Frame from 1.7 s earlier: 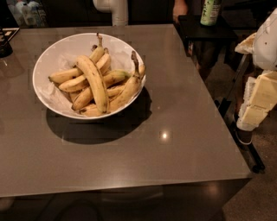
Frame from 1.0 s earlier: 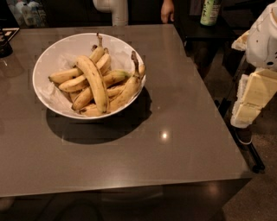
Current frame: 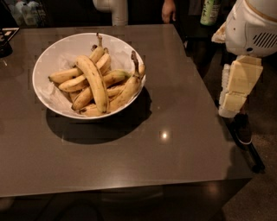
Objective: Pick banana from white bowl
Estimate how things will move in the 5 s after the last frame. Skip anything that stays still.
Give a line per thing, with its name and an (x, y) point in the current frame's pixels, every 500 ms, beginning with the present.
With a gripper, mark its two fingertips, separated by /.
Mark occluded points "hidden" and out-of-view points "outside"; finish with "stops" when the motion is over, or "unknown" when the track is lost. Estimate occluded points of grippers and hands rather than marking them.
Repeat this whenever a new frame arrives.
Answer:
robot gripper: (226, 115)/(226, 101) (201, 112)/(202, 98) (187, 110)/(189, 96) (178, 106)/(180, 92) (167, 104)/(170, 90) (155, 103)/(158, 89) (142, 102)/(146, 88) (126, 102)/(132, 87) (119, 100)/(126, 85) (102, 96)/(111, 81) (91, 98)/(101, 81)

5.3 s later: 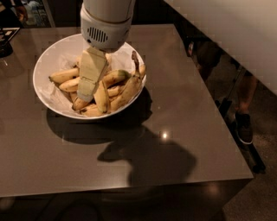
yellow banana: (94, 81) (94, 81) (94, 81) (94, 81) (94, 81) (93, 81) (91, 80) (87, 76) (86, 74) (86, 72) (89, 72)
robot gripper: (85, 99)/(97, 81) (84, 93)/(99, 76) (83, 91)/(102, 74) (82, 90)/(104, 72) (86, 88)/(104, 72) (87, 86)/(101, 73) (86, 86)/(98, 73) (86, 84)/(96, 71) (87, 82)/(95, 70) (88, 80)/(96, 68) (94, 83)/(101, 69)

